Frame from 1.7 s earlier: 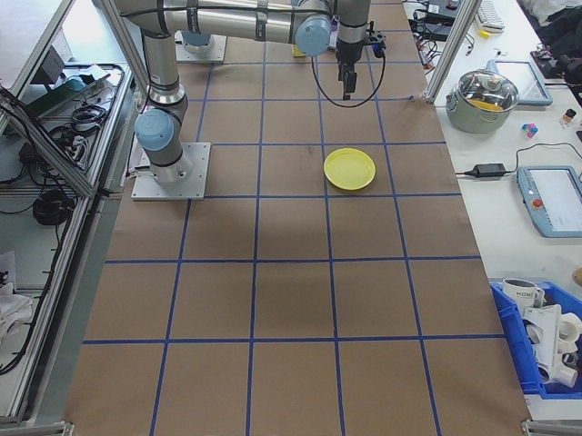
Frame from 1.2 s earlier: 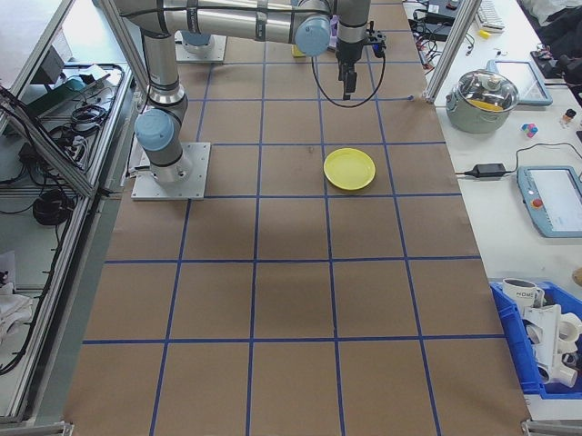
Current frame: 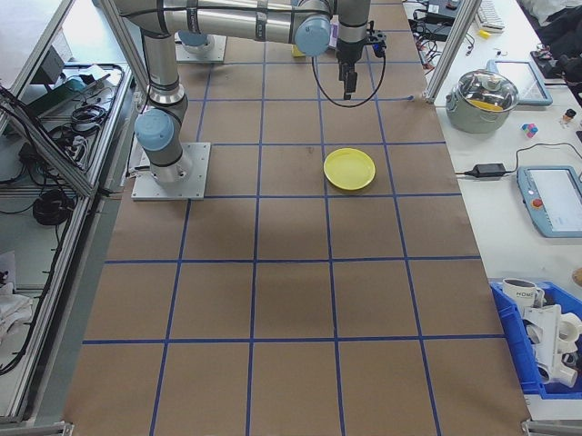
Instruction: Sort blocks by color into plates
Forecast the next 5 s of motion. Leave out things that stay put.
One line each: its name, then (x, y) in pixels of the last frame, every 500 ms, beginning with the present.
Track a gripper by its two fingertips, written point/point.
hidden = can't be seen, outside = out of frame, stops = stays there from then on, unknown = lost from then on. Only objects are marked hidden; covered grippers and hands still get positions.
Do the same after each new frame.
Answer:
yellow block: (299, 48) (299, 48) (299, 48) (300, 48) (301, 49) (302, 50) (299, 64) (296, 79) (297, 89) (299, 98) (298, 101)
left gripper: outside outside outside outside outside (300, 51)/(300, 45) (296, 66)/(297, 59) (293, 80)/(293, 74) (294, 92)/(295, 85) (296, 101)/(297, 94) outside

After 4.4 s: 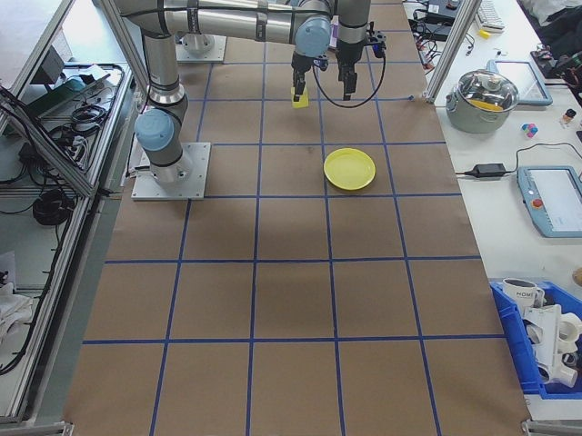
yellow block: (299, 97) (299, 101) (298, 105) (297, 107) (297, 107) (297, 107) (297, 107) (297, 107) (297, 108) (297, 108) (314, 113)
right gripper: (346, 100)/(347, 94) (344, 100)/(346, 95) (342, 101)/(344, 95) (336, 101)/(337, 95) (317, 100)/(318, 95) (310, 103)/(310, 97) (304, 108)/(305, 101) (299, 112)/(300, 105) (299, 113)/(300, 106) (301, 113)/(302, 106) (317, 118)/(318, 110)

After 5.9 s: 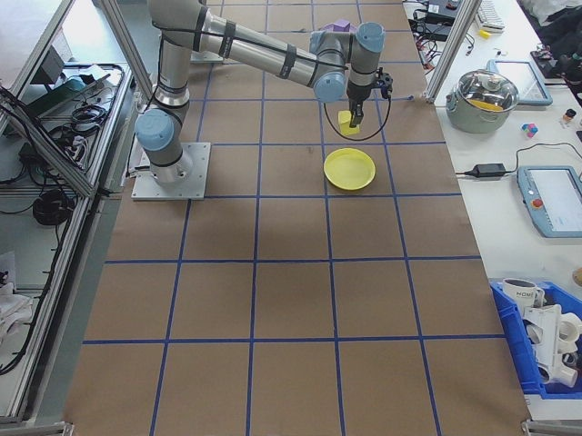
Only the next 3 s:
yellow block: (348, 123) (349, 140) (351, 154) stops
right gripper: (353, 127)/(352, 119) (354, 145)/(352, 136) (356, 156)/(354, 147) (360, 149)/(358, 140) (355, 132)/(353, 124) (341, 108)/(341, 102) (329, 86)/(329, 81)

